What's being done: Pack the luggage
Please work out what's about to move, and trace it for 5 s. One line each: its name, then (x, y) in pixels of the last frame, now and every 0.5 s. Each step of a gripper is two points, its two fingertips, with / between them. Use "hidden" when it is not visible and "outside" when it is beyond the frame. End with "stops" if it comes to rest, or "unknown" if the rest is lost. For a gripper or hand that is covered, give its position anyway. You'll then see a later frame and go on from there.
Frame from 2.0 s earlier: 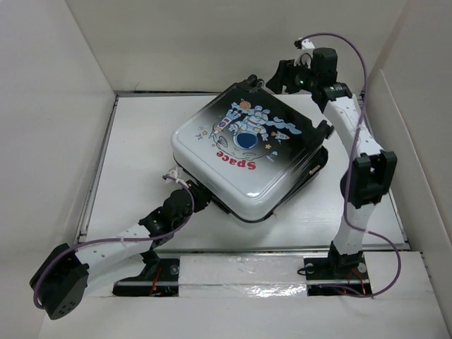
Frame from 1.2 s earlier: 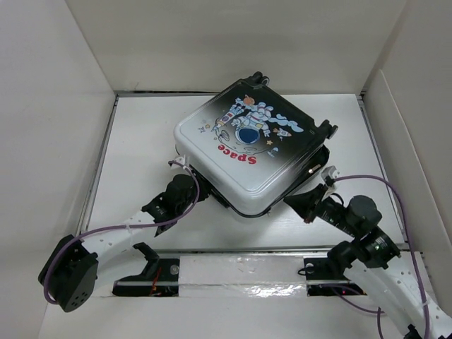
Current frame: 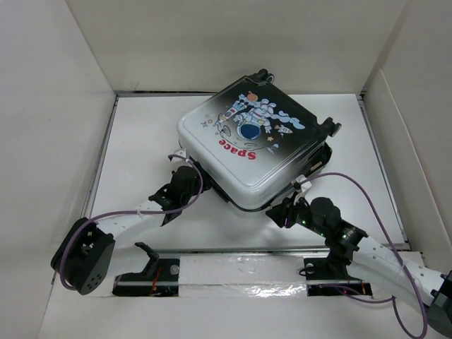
black and silver suitcase with astronaut print: (254, 143) (258, 139) (258, 139) (252, 145) (227, 143) (228, 143) (229, 140) (229, 139) (229, 139) (231, 138) (232, 137)
robot's left gripper: (198, 180)/(208, 177) (200, 175)/(211, 170) (208, 170)/(211, 167) (204, 183)/(207, 181) (202, 197)/(211, 195) (205, 198)/(213, 197) (208, 191)/(216, 191) (211, 189)/(215, 189) (225, 197)/(229, 197) (239, 194)/(242, 194) (241, 190)/(244, 191)
robot's right gripper: (266, 211)/(271, 208) (275, 201)/(278, 200) (304, 196)/(304, 196) (317, 165)/(317, 165) (290, 134)/(290, 134) (302, 162)/(302, 162) (281, 197)/(287, 194) (274, 190)/(280, 186) (273, 187)/(274, 187) (273, 196)/(273, 196) (261, 209)/(261, 209)

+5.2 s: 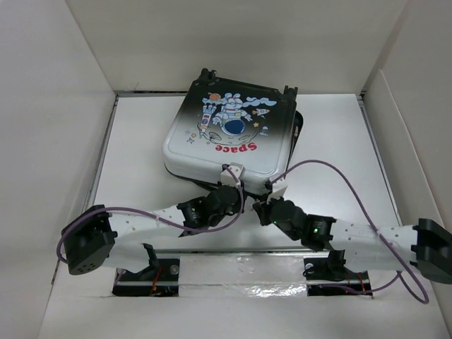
black and silver suitcase with astronaut print: (233, 137) (232, 134) (232, 135) (233, 137) (245, 145) (247, 149) (247, 149) (248, 148) (249, 141) (251, 136) (256, 141)
robot's left gripper: (243, 191)/(247, 192) (205, 165)/(213, 165) (135, 136)/(139, 128) (159, 147)/(162, 141) (173, 155)/(177, 150) (169, 159)/(173, 154) (171, 159)/(175, 154) (170, 159)/(176, 155) (179, 165)/(185, 162) (209, 181)/(215, 180) (236, 201)/(244, 204)
robot's right gripper: (251, 206)/(251, 206) (239, 201)/(239, 201) (237, 207)/(237, 207) (240, 207)/(240, 207) (200, 190)/(200, 190) (173, 201)/(181, 190) (273, 151)/(273, 151) (323, 163)/(323, 163) (298, 134)/(298, 134) (300, 103)/(300, 103) (309, 98)/(324, 98)

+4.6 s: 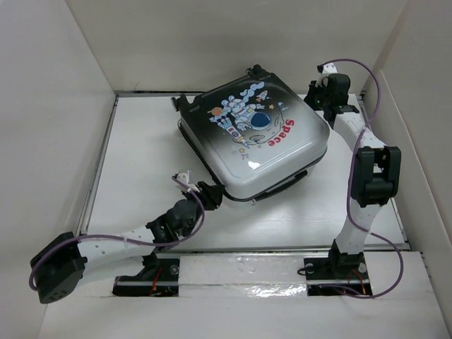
black and silver suitcase with astronaut print: (253, 137) (257, 143) (261, 147) (261, 147) (260, 146) (259, 143) (260, 138) (262, 135) stops
robot's left gripper: (217, 186)/(224, 186) (236, 197)/(244, 199) (216, 174)/(223, 174) (217, 194)/(218, 194) (243, 213)/(245, 214) (249, 207)/(252, 208) (255, 202)/(257, 203) (239, 185)/(253, 188) (169, 152)/(182, 143) (176, 131)/(186, 117) (184, 128)/(193, 115)
robot's right gripper: (302, 100)/(303, 100) (305, 94)/(321, 92) (282, 190)/(282, 190) (283, 216)/(287, 214) (270, 216)/(275, 213) (272, 210)/(274, 210) (261, 225)/(263, 223) (231, 229)/(231, 229) (252, 228)/(252, 228) stops

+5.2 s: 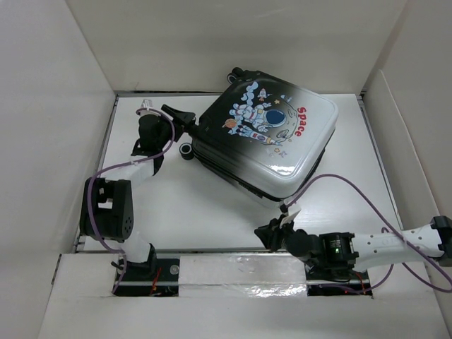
black and silver suitcase with astronaut print: (262, 135) (261, 136) (259, 126) stops
robot's left gripper: (187, 124)/(194, 114) (179, 126)/(185, 117) (165, 134)/(166, 133) (178, 129)/(189, 118) (186, 124)/(194, 114) (192, 121)/(197, 111) (190, 118)/(194, 108) (191, 116)/(195, 104) (190, 116)/(195, 105) stops
robot's right gripper: (255, 229)/(258, 227) (273, 213)/(285, 211) (287, 184)/(296, 182) (283, 188)/(291, 185) (281, 194)/(290, 190) (280, 194)/(290, 191) (282, 193)/(293, 190) stops

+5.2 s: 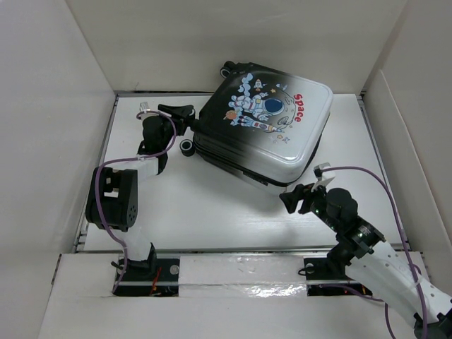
black and silver suitcase with astronaut print: (260, 125) (254, 128) (238, 129) (238, 129) (238, 128) (238, 128) (239, 129) (232, 133) (251, 128) (274, 124) (279, 121)
robot's left gripper: (190, 116)/(192, 107) (182, 130)/(185, 122) (171, 154)/(174, 147) (172, 153)/(175, 146) (173, 151)/(176, 143) (173, 151)/(176, 144) (171, 149)/(174, 142) (164, 153)/(167, 145) (174, 156)/(179, 149) (243, 166)/(251, 165) (243, 160)/(250, 157)
robot's right gripper: (280, 194)/(295, 189) (281, 187)/(295, 183) (277, 172)/(291, 167) (295, 177)/(295, 177) (290, 174)/(297, 173) (289, 170)/(290, 169) (266, 184)/(266, 184) (211, 188)/(211, 188) (230, 184)/(230, 184) (270, 185)/(270, 185) (249, 179)/(249, 179)

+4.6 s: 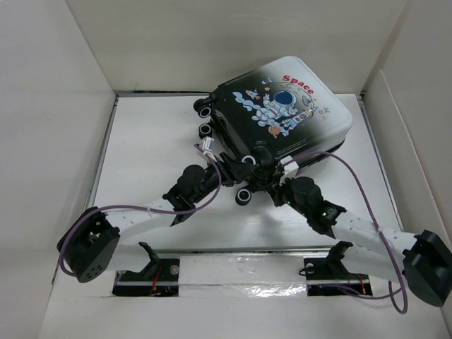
black and silver suitcase with astronaut print: (278, 124) (279, 120) (278, 129) (277, 142) (278, 144) (278, 144) (276, 141) (276, 131) (273, 127) (262, 125) (254, 129)
robot's left gripper: (247, 166)/(254, 165) (242, 158)/(249, 153) (220, 132)/(237, 127) (174, 123)/(195, 122) (184, 130)/(206, 139) (194, 129)/(209, 137) (195, 132)/(207, 137) (207, 148)/(219, 150) (210, 151)/(221, 152) (201, 148)/(212, 147) (197, 154)/(208, 152)
robot's right gripper: (263, 189)/(263, 189) (246, 176)/(246, 176) (251, 200)/(251, 200) (262, 213)/(262, 213) (269, 217)/(269, 217) (269, 217)/(269, 217) (272, 212)/(272, 212) (303, 187)/(303, 187) (301, 183)/(301, 183) (301, 176)/(301, 176) (292, 185)/(292, 185)

